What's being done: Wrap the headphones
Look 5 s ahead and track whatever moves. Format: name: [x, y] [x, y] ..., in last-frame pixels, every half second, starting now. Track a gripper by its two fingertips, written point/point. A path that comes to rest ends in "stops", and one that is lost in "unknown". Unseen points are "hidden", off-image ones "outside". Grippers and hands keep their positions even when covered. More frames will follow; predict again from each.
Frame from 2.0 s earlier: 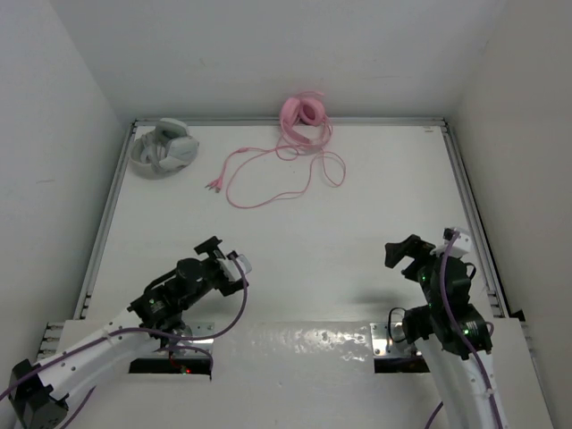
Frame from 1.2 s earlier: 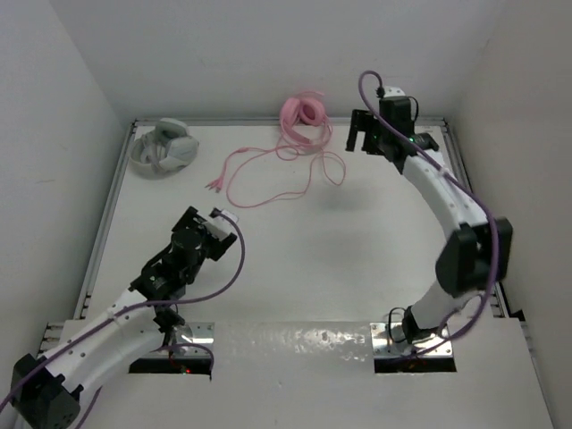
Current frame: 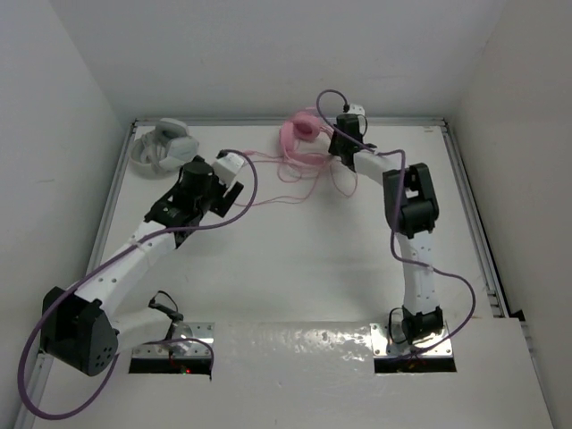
pink headphones with cable: [305, 143] [298, 188] [294, 210] [290, 219] [289, 213] [285, 192] [284, 172] [289, 144] [287, 117] [283, 137] [283, 182]
robot's left gripper: [200, 178]/[223, 194] [249, 132]/[268, 163] [279, 180]/[288, 212] [271, 183]/[283, 209] [267, 181]/[272, 189] [253, 159]/[259, 167] [253, 137]/[260, 146] [243, 102]/[252, 110] [238, 83]/[248, 91] [225, 86]/[235, 93] [253, 134]/[258, 142]
robot's right gripper: [336, 144]/[336, 144] [340, 145]/[340, 145] [330, 180]/[330, 180] [324, 181]/[324, 181] [321, 179]/[321, 179] [320, 143]/[357, 117] [346, 170]/[376, 154] [285, 226]/[301, 200] [248, 161]/[265, 148] [289, 204]/[289, 204] [301, 221]/[301, 221]

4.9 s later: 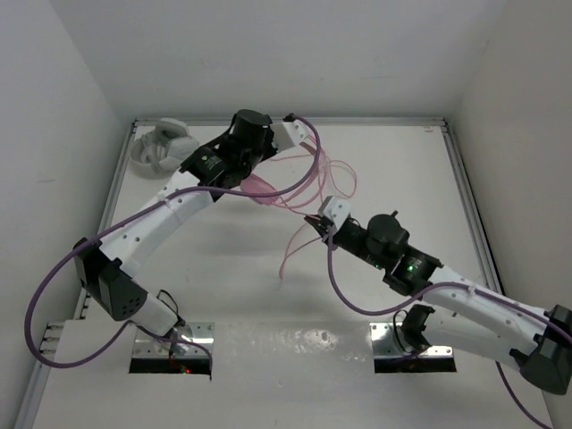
pink headphones with cable: [282, 177] [287, 197] [291, 221] [296, 223] [297, 210] [303, 168] [304, 129] [289, 107] [265, 99] [264, 155] [288, 210]
robot's left gripper: [247, 133]/[252, 140] [252, 159]/[255, 167] [275, 177]/[275, 186] [287, 180]/[287, 189] [279, 176]/[280, 185] [275, 123]/[280, 133] [262, 79]/[270, 89] [244, 74]/[253, 82] [211, 57]/[219, 63] [238, 141]/[241, 148] [270, 168]/[271, 177]
robot's right gripper: [305, 216]/[305, 216] [333, 197]/[333, 197] [365, 145]/[366, 145] [314, 123]/[314, 123] [320, 127]/[320, 127] [290, 157]/[293, 154] [288, 174]/[296, 170] [303, 219]/[303, 219] [290, 265]/[290, 265] [319, 197]/[319, 197] [378, 113]/[378, 113]

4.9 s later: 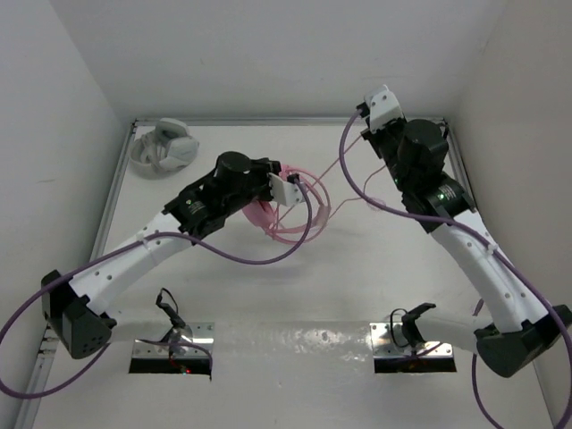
pink headphones with cable: [286, 205] [295, 223] [300, 201] [306, 146] [310, 124] [311, 121] [311, 123] [297, 100] [285, 156] [300, 201] [308, 215]
robot's left gripper: [268, 163]/[270, 171] [280, 185]/[281, 193] [281, 148]/[285, 159] [269, 90]/[276, 100] [264, 82]/[272, 91] [265, 77]/[273, 87] [265, 79]/[273, 88] [249, 59]/[258, 67] [246, 109]/[249, 117] [276, 166]/[276, 173] [293, 178]/[293, 186]
robot's right gripper: [380, 117]/[380, 117] [357, 106]/[357, 106] [325, 139]/[326, 139] [280, 184]/[280, 184] [283, 197]/[284, 197] [278, 183]/[293, 178] [281, 160]/[288, 159] [279, 215]/[279, 215] [287, 241]/[287, 241] [351, 179]/[351, 179] [329, 151]/[329, 151]

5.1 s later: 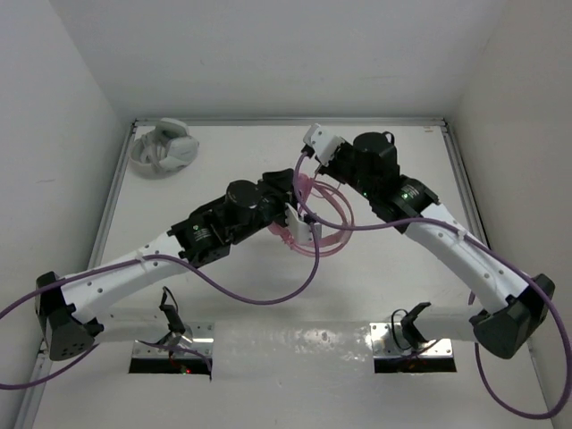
pink headphones with cable: [309, 216] [313, 205] [322, 171] [321, 145] [321, 140] [322, 127] [312, 71] [268, 108] [293, 200] [314, 216] [334, 196]
robot's left gripper: [293, 174]/[293, 183] [295, 157]/[298, 168] [293, 119]/[299, 129] [279, 98]/[285, 107] [281, 97]/[287, 107] [277, 81]/[284, 90] [260, 36]/[269, 44] [228, 82]/[232, 89] [275, 160]/[275, 168] [300, 178]/[300, 185] [310, 144]/[313, 155]
robot's right gripper: [330, 149]/[330, 149] [304, 150]/[306, 148] [274, 167]/[279, 164] [288, 203]/[303, 198] [300, 178]/[317, 176] [305, 168]/[305, 168] [284, 228]/[284, 228] [310, 233]/[310, 233] [361, 168]/[361, 168] [369, 120]/[369, 120] [353, 120]/[354, 120]

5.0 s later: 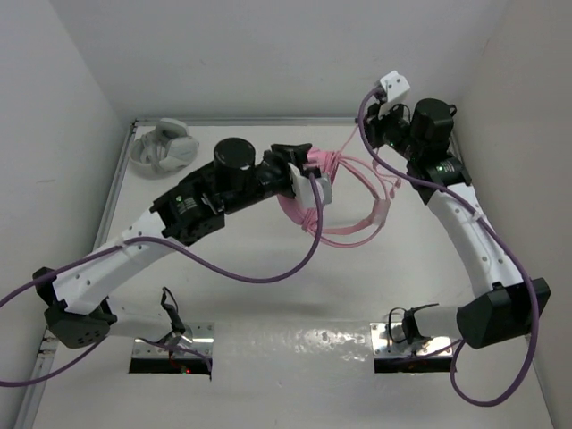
pink headphones with cable: [333, 197] [340, 162] [346, 134] [339, 107] [306, 95] [305, 173] [311, 188] [310, 206] [307, 217] [307, 222] [308, 233]
robot's left gripper: [310, 148]/[313, 158] [313, 110]/[317, 121] [305, 84]/[312, 95] [290, 65]/[299, 74] [257, 67]/[264, 74] [277, 137]/[279, 144] [295, 153]/[296, 162] [290, 162]/[291, 170] [296, 179]/[296, 187] [295, 183]/[295, 192] [293, 191]/[295, 200]
robot's right gripper: [359, 117]/[359, 117] [299, 155]/[299, 155] [295, 162]/[301, 159] [307, 189]/[307, 189] [283, 231]/[283, 231] [323, 198]/[323, 198] [333, 155]/[333, 155] [320, 158]/[320, 157] [323, 147]/[324, 144] [331, 162]/[332, 159] [326, 180]/[332, 171]

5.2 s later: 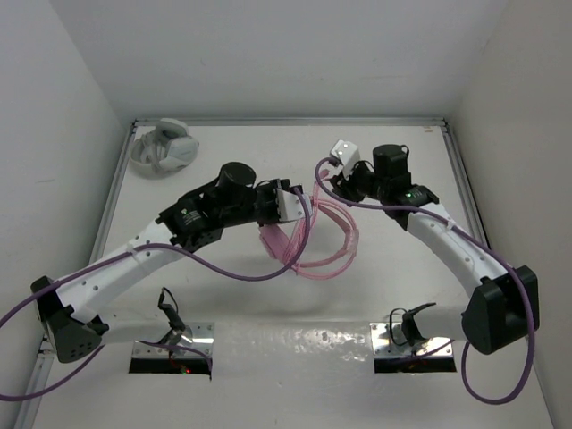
pink headphones with cable: [308, 236] [287, 204] [237, 178] [189, 177] [185, 168] [210, 139] [235, 135] [240, 144] [237, 144] stops
robot's left gripper: [291, 193]/[293, 202] [263, 176]/[268, 183] [200, 157]/[207, 161] [138, 176]/[146, 177] [142, 176]/[150, 178] [179, 129]/[186, 131] [201, 137]/[208, 138] [210, 143]/[216, 143] [204, 145]/[210, 144] [200, 145]/[211, 143] [199, 136]/[219, 134]
robot's right gripper: [334, 188]/[343, 176] [347, 204]/[360, 193] [350, 205]/[365, 194] [346, 201]/[362, 190] [345, 201]/[361, 190] [346, 198]/[363, 189] [353, 200]/[370, 190] [356, 204]/[373, 195] stops

